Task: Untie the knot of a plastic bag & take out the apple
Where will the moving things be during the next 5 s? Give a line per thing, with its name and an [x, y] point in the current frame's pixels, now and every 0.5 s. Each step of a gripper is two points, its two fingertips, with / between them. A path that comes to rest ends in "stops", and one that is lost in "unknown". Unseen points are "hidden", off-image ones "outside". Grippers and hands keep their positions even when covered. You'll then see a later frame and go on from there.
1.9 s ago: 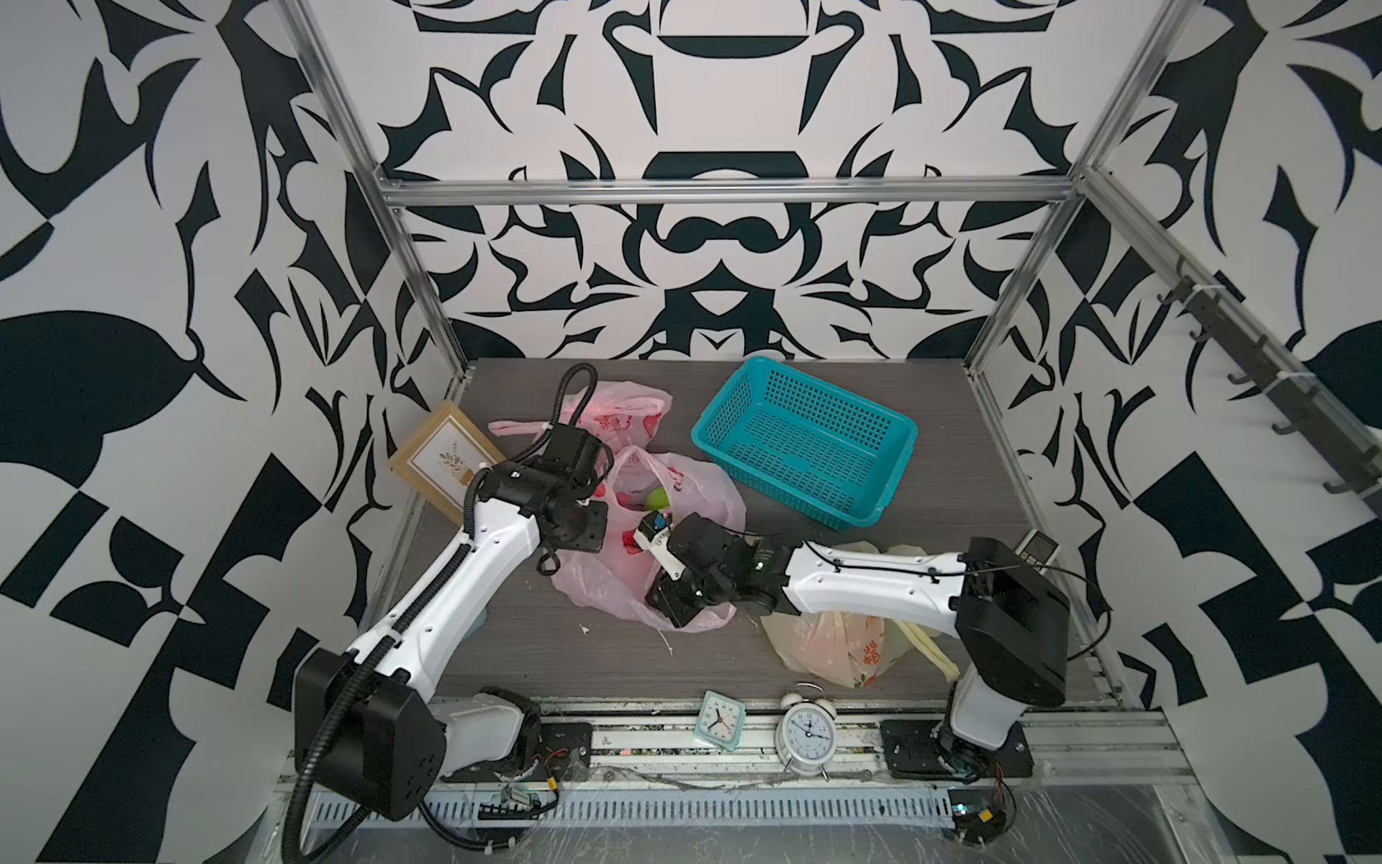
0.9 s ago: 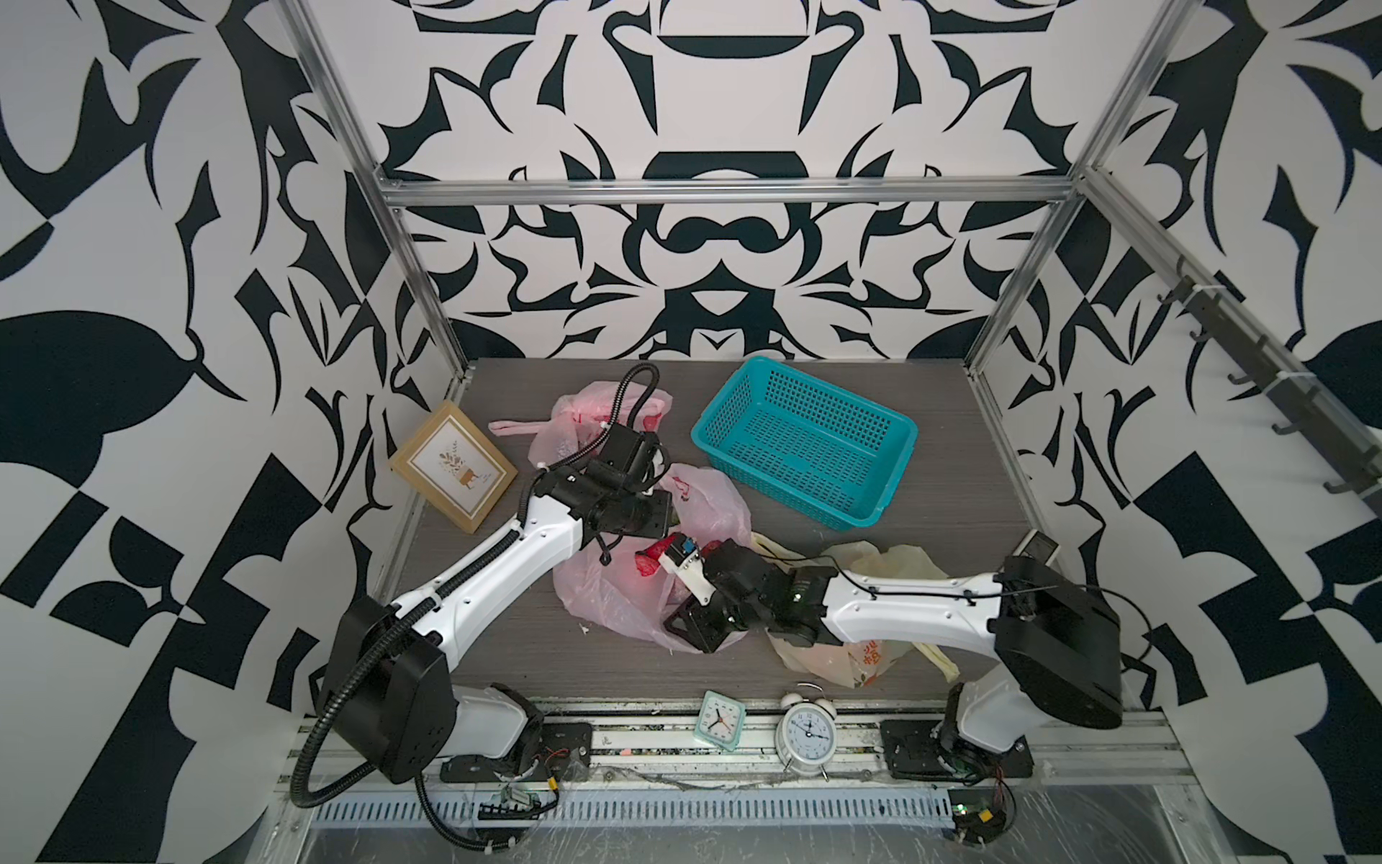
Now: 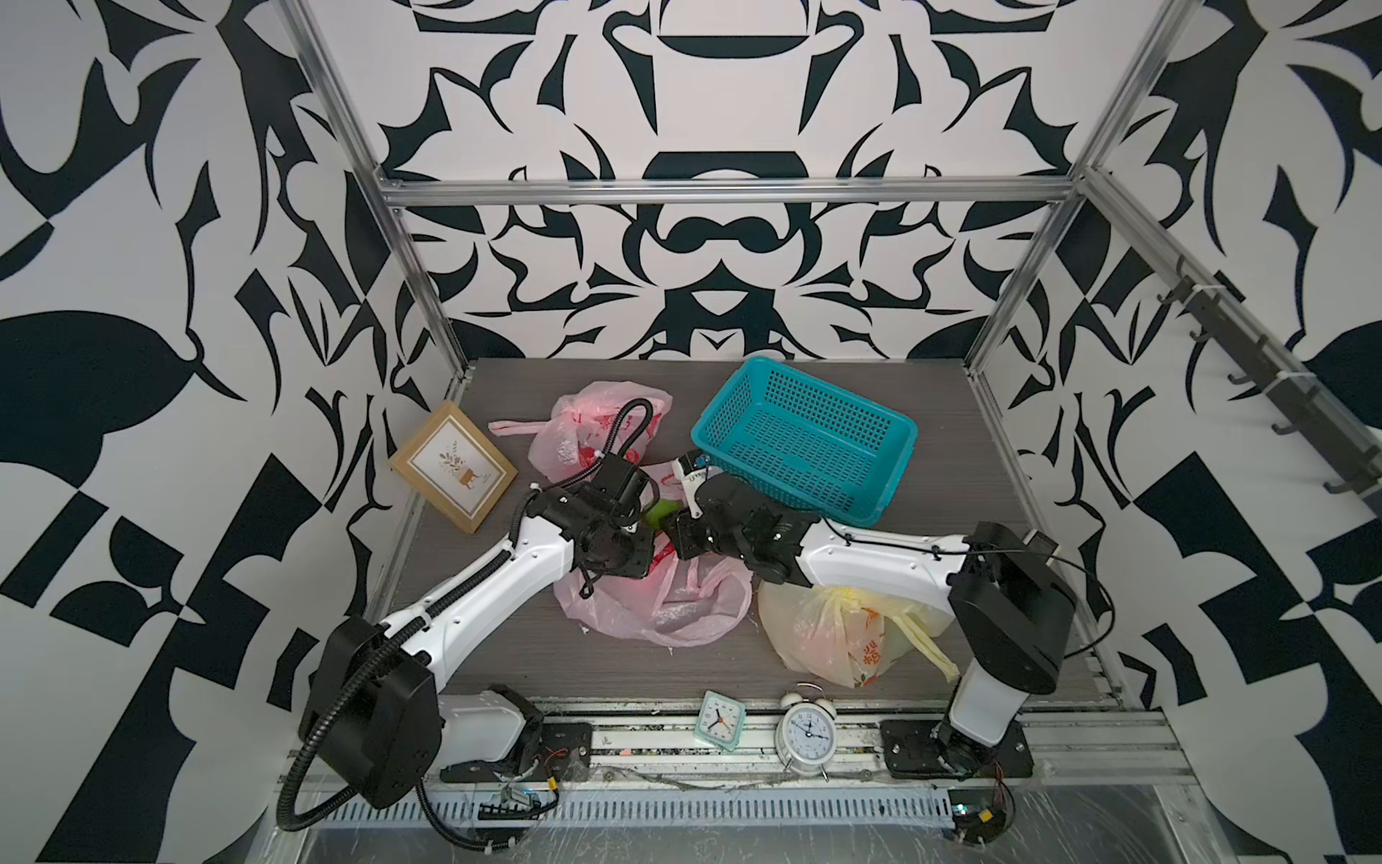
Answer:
green apple: [663, 516] hidden hidden hidden hidden [680, 486] hidden [827, 492] [832, 498] hidden hidden
robot's left gripper: [630, 560]/[647, 563] [633, 581]/[651, 583] [634, 583]/[652, 585] [628, 567]/[647, 569] [610, 523]/[635, 525] [599, 512]/[629, 516] [583, 507]/[628, 513] [582, 537]/[622, 543] [612, 539]/[613, 539] [616, 537]/[617, 538] [622, 550]/[623, 551]
robot's right gripper: [658, 520]/[672, 515] [645, 511]/[674, 500] [635, 506]/[666, 493] [639, 500]/[662, 490] [650, 494]/[673, 484] [691, 469]/[709, 461] [792, 441]/[817, 439] [803, 479]/[827, 476] [792, 447]/[817, 442] [658, 532]/[665, 525] [654, 511]/[665, 504]

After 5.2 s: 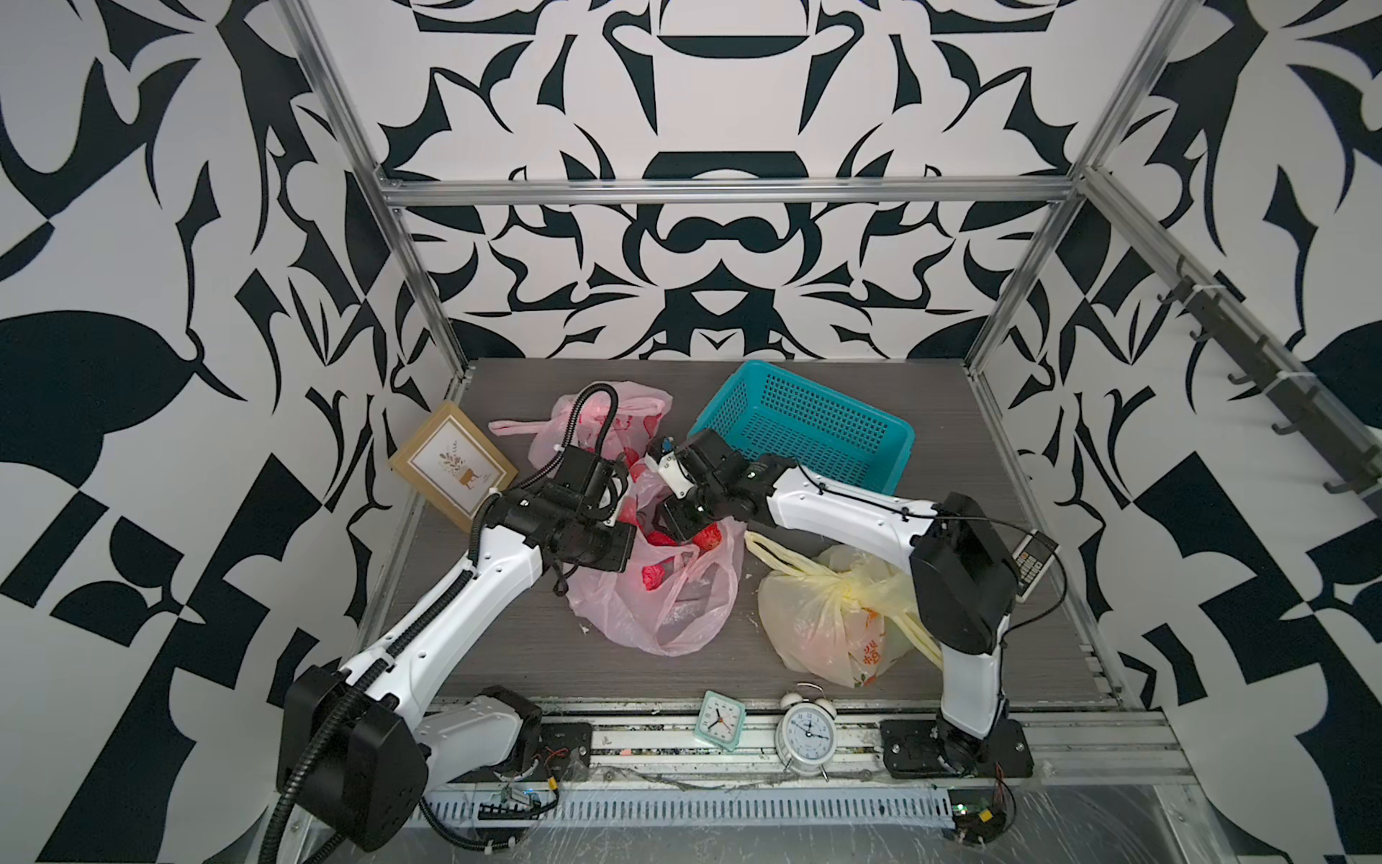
dark red apple: hidden hidden hidden hidden [659, 501] hidden [831, 484] [841, 484] [851, 484] stops
robot's left gripper: [622, 550]/[623, 551] [622, 552]/[623, 552] [622, 552]/[624, 553] [623, 551]/[624, 552] [621, 549]/[622, 549] [620, 543]/[621, 544] [618, 542]/[620, 542] [610, 540]/[611, 540] [615, 546]/[616, 547] [629, 540]/[630, 540] [659, 525]/[660, 526]
robot's right gripper: [650, 523]/[668, 511] [644, 546]/[671, 528] [643, 553]/[670, 535] [647, 553]/[671, 537] [659, 491]/[684, 475] [804, 451]/[833, 447] [802, 481]/[835, 475] [740, 464]/[754, 455] [662, 530]/[674, 520] [640, 532]/[662, 519] [652, 534]/[677, 519]

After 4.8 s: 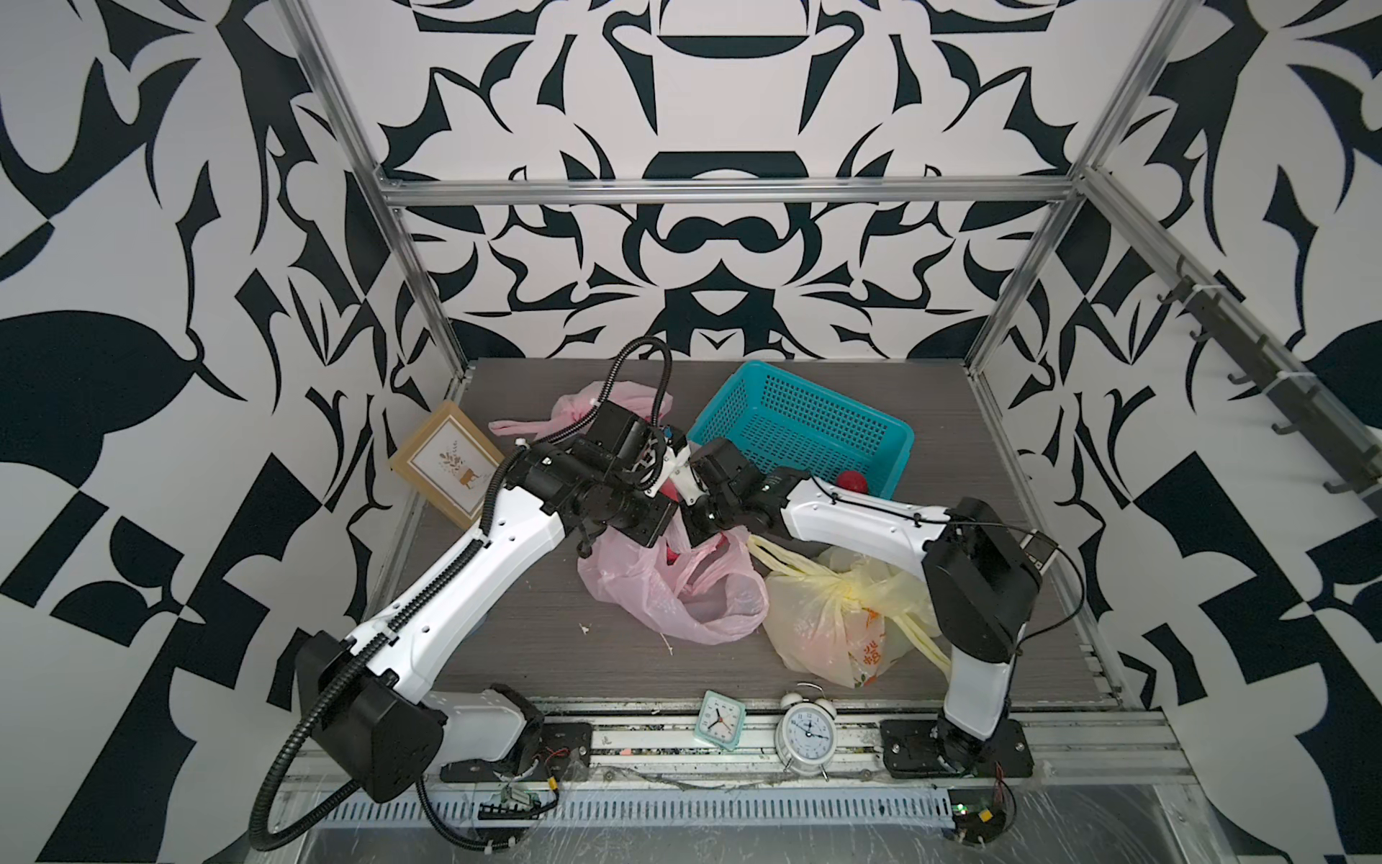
red apple: hidden hidden hidden hidden [656, 512] [722, 450] hidden [823, 469] [823, 471] hidden hidden
robot's left gripper: [666, 520]/[667, 521] [628, 539]/[630, 539] [631, 553]/[632, 553] [628, 554]/[630, 555] [626, 543]/[627, 543] [626, 540]/[627, 540] [629, 537]/[630, 537] [630, 528]/[631, 529] [640, 533]/[641, 533] [644, 520]/[645, 521] [643, 513]/[644, 514]
robot's right gripper: [649, 534]/[673, 520] [652, 533]/[679, 518] [638, 538]/[668, 519] [643, 548]/[673, 527] [645, 535]/[670, 519] [696, 453]/[726, 440] [813, 452]/[844, 448] [800, 474]/[840, 467] [739, 461]/[758, 450] [684, 519]/[698, 499] [677, 519]/[684, 508]

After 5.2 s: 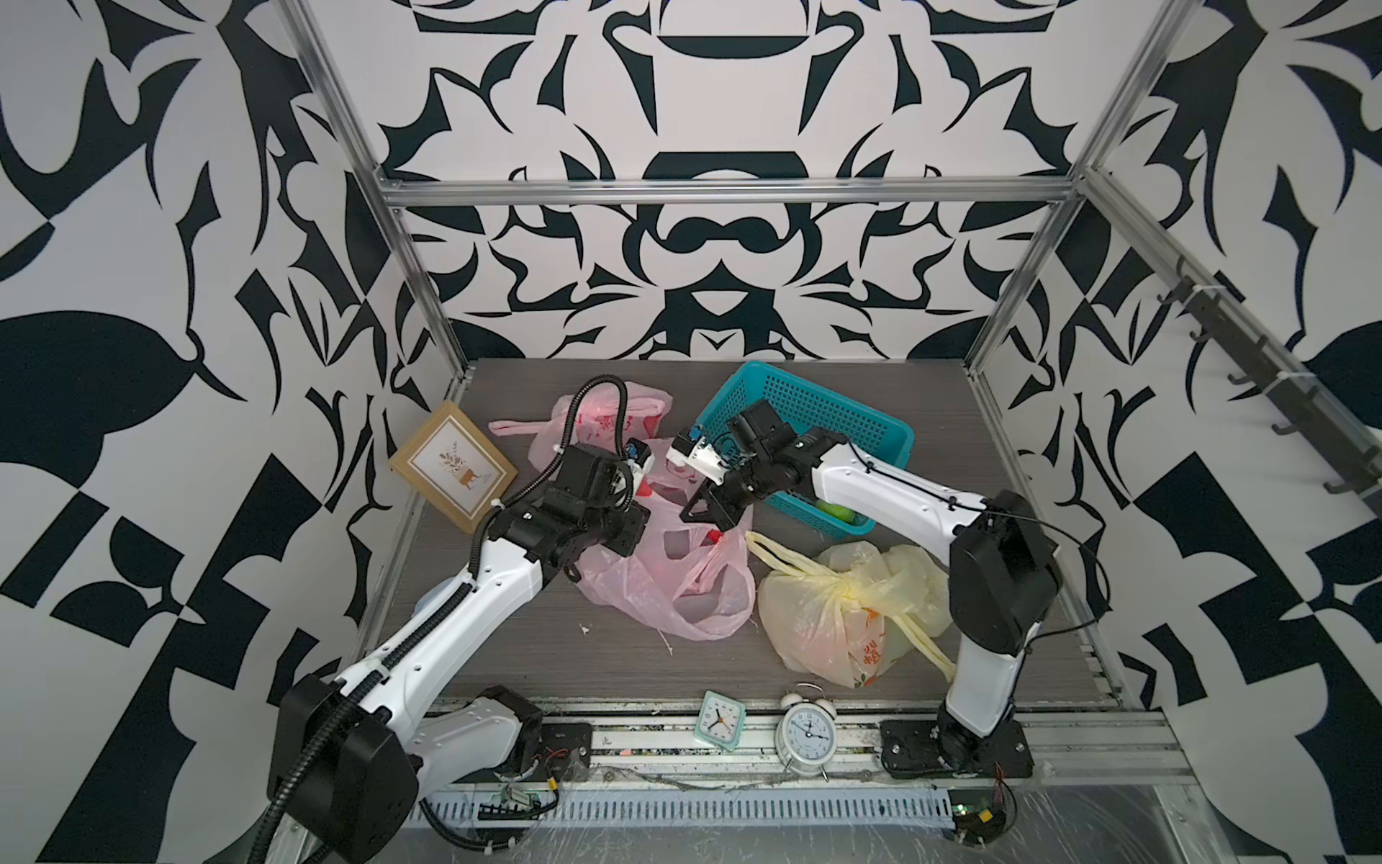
robot's left gripper: [637, 511]/[638, 512] [607, 484]/[634, 494] [602, 505]/[630, 511] [598, 533]/[625, 537] [601, 524]/[632, 529] [612, 533]/[613, 533] [606, 545]/[607, 545] stops
robot's right gripper: [680, 517]/[680, 516] [654, 499]/[654, 499] [625, 492]/[625, 492] [615, 479]/[615, 479] [607, 472]/[607, 472] [602, 474]/[602, 474] [633, 477]/[644, 468] [646, 551]/[658, 536] [621, 560]/[644, 537] [605, 556]/[631, 534] [599, 554]/[616, 540]

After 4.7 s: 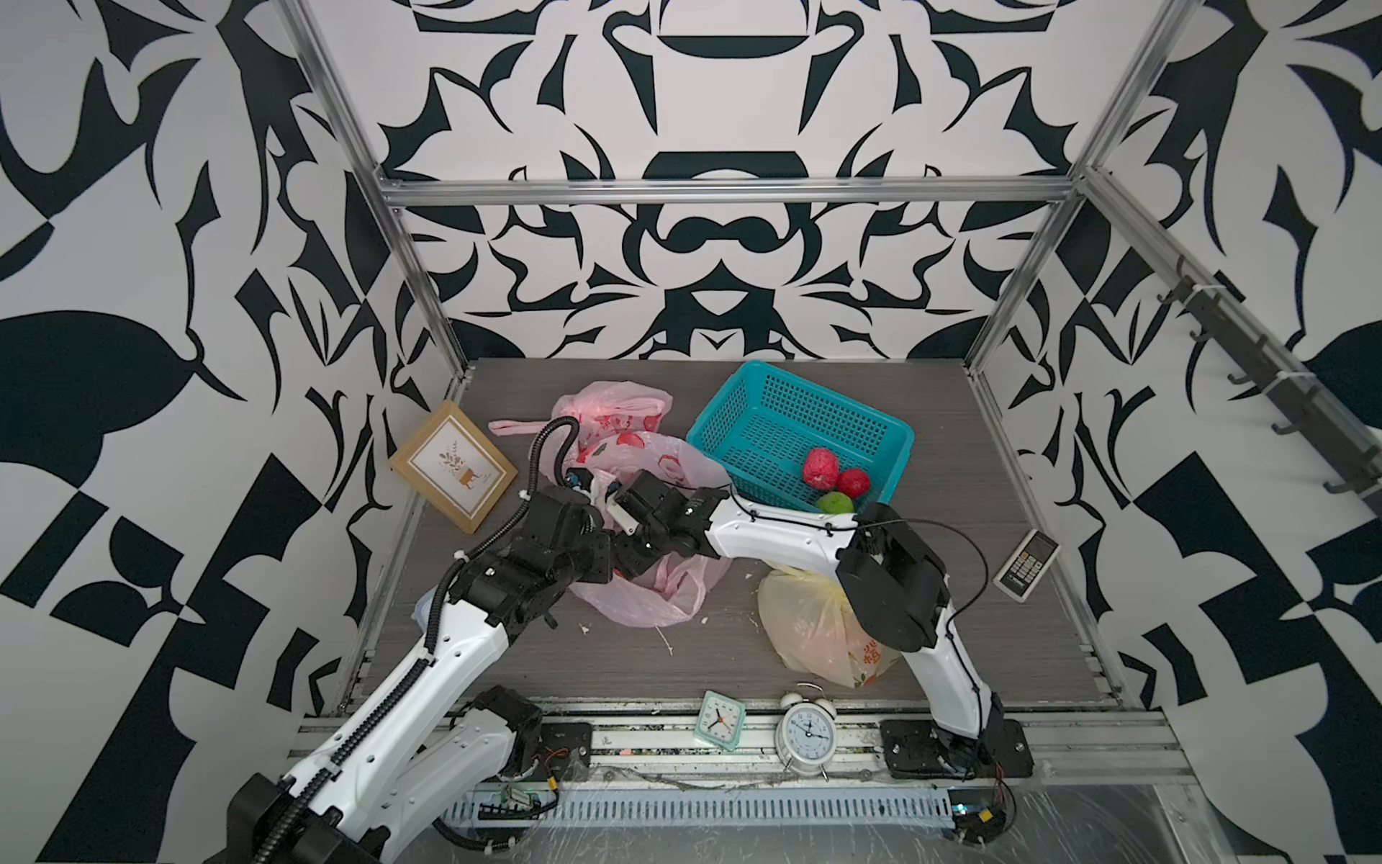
robot's left gripper: [604, 541]/[605, 541] [602, 539]/[603, 539] [605, 517]/[606, 518] [583, 531]/[615, 533] [583, 554]/[608, 555] [603, 561]/[605, 561] [600, 557]/[602, 557] [607, 538]/[609, 538] [594, 523]/[608, 524] [602, 496]/[636, 501] [588, 493]/[630, 505]
robot's right gripper: [602, 560]/[628, 538] [603, 550]/[617, 538] [641, 513]/[653, 506] [631, 534]/[651, 519] [600, 546]/[627, 526] [598, 553]/[631, 526] [614, 551]/[639, 530] [642, 519]/[668, 501] [666, 524]/[686, 499] stops

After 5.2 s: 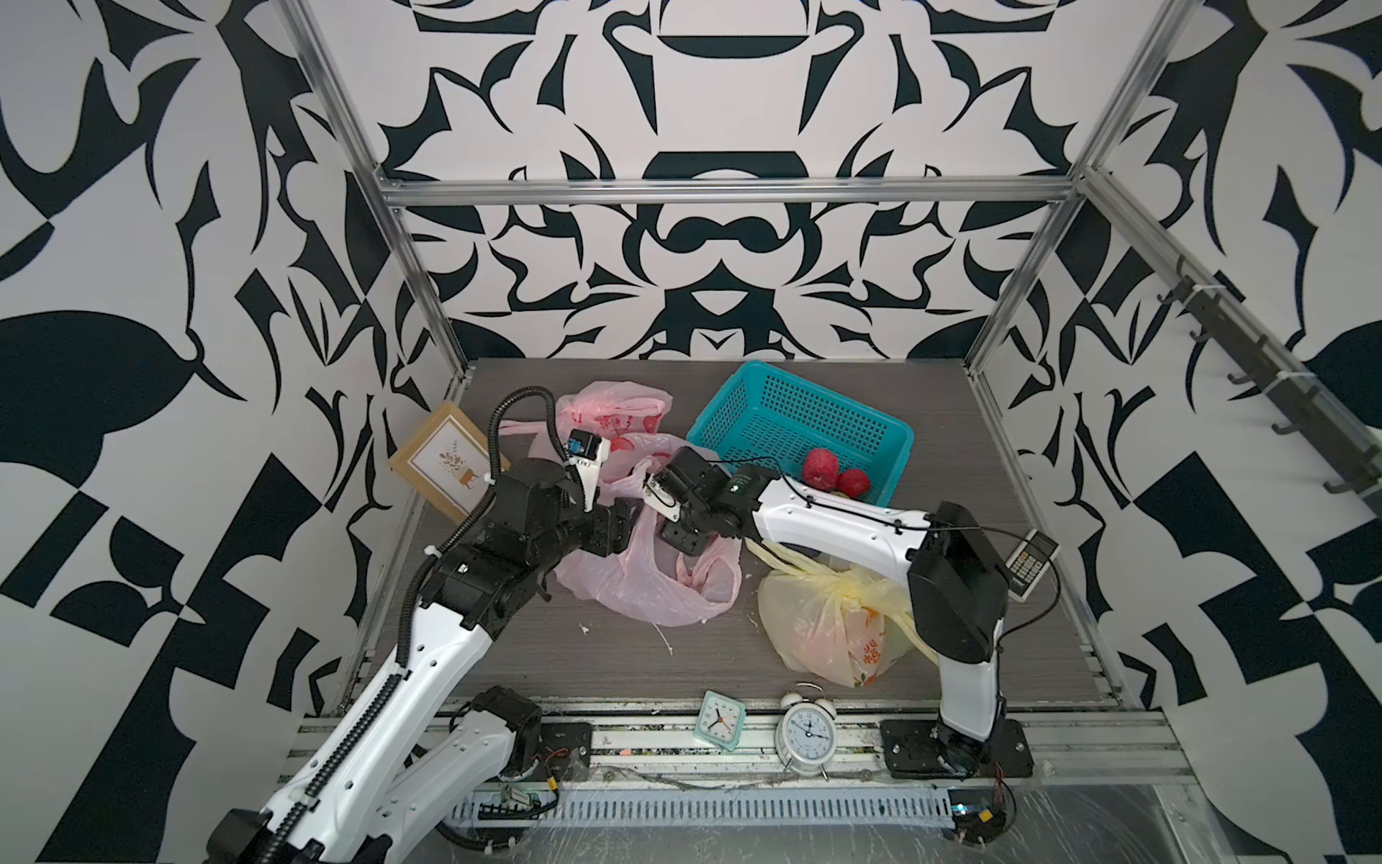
robot's left gripper: [599, 490]/[641, 503] [624, 484]/[628, 485] [606, 461]/[608, 461] [605, 491]/[606, 492] [600, 508]/[604, 509] [595, 511]/[601, 513] [574, 503]/[613, 508] [583, 492]/[610, 497] [643, 529]/[654, 531] [640, 563]/[648, 563] [636, 562]/[645, 561]
robot's right gripper: [662, 535]/[679, 506] [664, 536]/[680, 508] [668, 541]/[684, 511] [665, 490]/[688, 461] [811, 416]/[842, 410] [831, 438]/[861, 434] [834, 450]/[868, 446] [811, 426]/[850, 419] [679, 535]/[705, 509] [651, 590]/[673, 558] [677, 582]/[697, 543]

